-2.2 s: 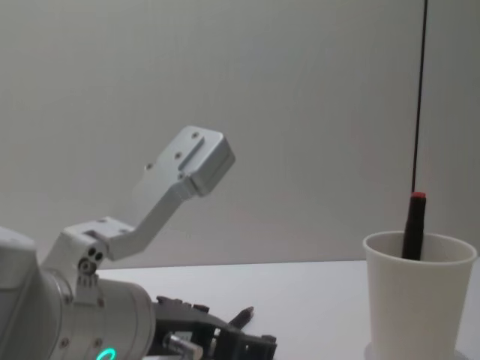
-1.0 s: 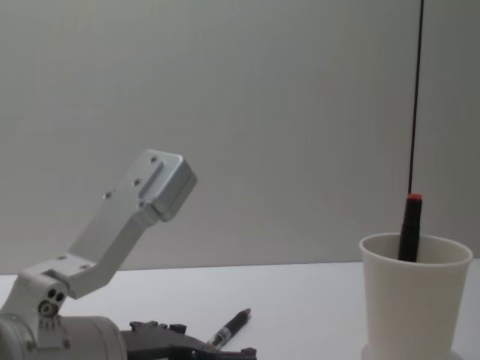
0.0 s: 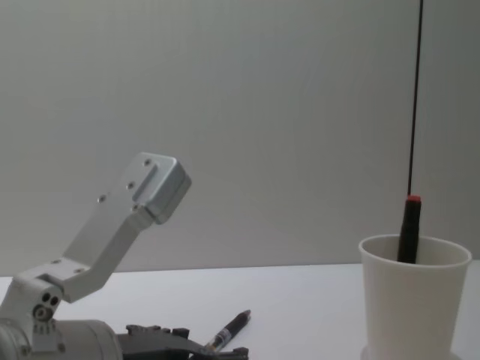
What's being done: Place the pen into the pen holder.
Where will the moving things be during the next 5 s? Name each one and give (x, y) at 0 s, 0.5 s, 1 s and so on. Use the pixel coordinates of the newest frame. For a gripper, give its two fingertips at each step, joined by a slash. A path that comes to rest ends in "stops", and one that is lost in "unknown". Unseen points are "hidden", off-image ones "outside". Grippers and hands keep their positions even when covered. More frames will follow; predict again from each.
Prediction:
black ballpoint pen: (218, 340) (218, 340) (218, 340) (218, 340) (218, 340) (218, 340) (220, 341) (220, 340) (220, 339) (221, 305) (223, 221)
left gripper: (182, 335)/(242, 354) (185, 335)/(239, 353) (188, 336)/(236, 352) (191, 336)/(233, 350) (193, 337)/(228, 349) (196, 337)/(223, 349) (199, 339)/(218, 348) (199, 338)/(218, 347) (200, 337)/(218, 346) (201, 303)/(218, 312) (204, 221)/(221, 229)

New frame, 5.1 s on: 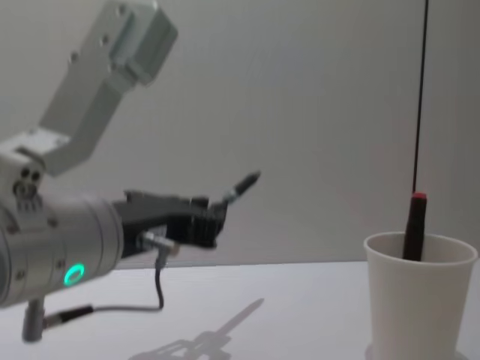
black ballpoint pen: (223, 204) hidden hidden hidden hidden hidden hidden (314, 60) (307, 24) (298, 16) (295, 14)
left gripper: (204, 204)/(221, 212) (245, 111)/(262, 116) (285, 19)/(302, 19) (301, 0)/(318, 2) (310, 0)/(327, 5) (307, 18)/(325, 24) (300, 41)/(319, 48) (293, 64)/(313, 72) (285, 34)/(307, 38) (280, 24)/(302, 29) (278, 21)/(301, 26)

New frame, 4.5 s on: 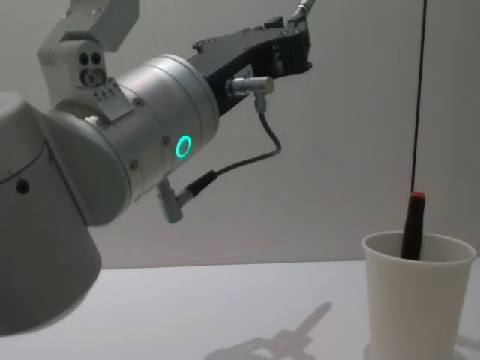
right gripper: outside outside (383, 0)/(379, 0) (337, 4)/(330, 0) (319, 22)/(311, 0) (309, 24)/(298, 0) (299, 24)/(287, 0) (294, 18)/(284, 0) (291, 7)/(285, 0) (289, 0)/(285, 0) (289, 0)/(286, 0)

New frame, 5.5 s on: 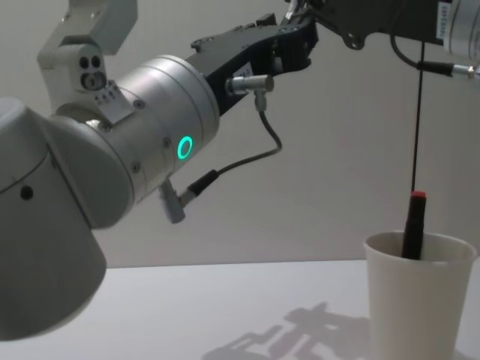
black ballpoint pen: (293, 11) (293, 10) (297, 7) hidden hidden (456, 4) (450, 124) (445, 129) (425, 113) (398, 141) (388, 173)
left gripper: (270, 21)/(310, 23) (253, 23)/(330, 18) (245, 25)/(338, 17) (240, 24)/(333, 18) (217, 17)/(305, 20) (139, 0)/(218, 0) outside outside outside outside outside
right gripper: (289, 0)/(286, 0) (290, 0)/(287, 0) (295, 0)/(292, 0) outside outside outside (418, 88)/(414, 93) (413, 94)/(408, 100) (395, 79)/(390, 83) (368, 108)/(363, 112) (356, 137)/(350, 142)

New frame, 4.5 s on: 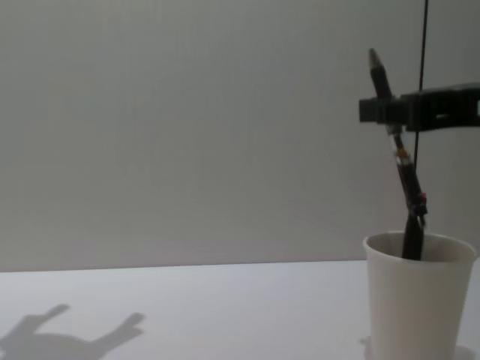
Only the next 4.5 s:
black ballpoint pen: (398, 141) (388, 173) (393, 238) (396, 277) stops
black marker with red end: (410, 268) (410, 268) (425, 269) (433, 270) stops
right gripper: (368, 108)/(363, 112) (356, 137)/(350, 142) (367, 138)/(336, 149) (373, 138)/(327, 154) outside outside outside outside (478, 98)/(412, 112) (478, 180)/(415, 192)

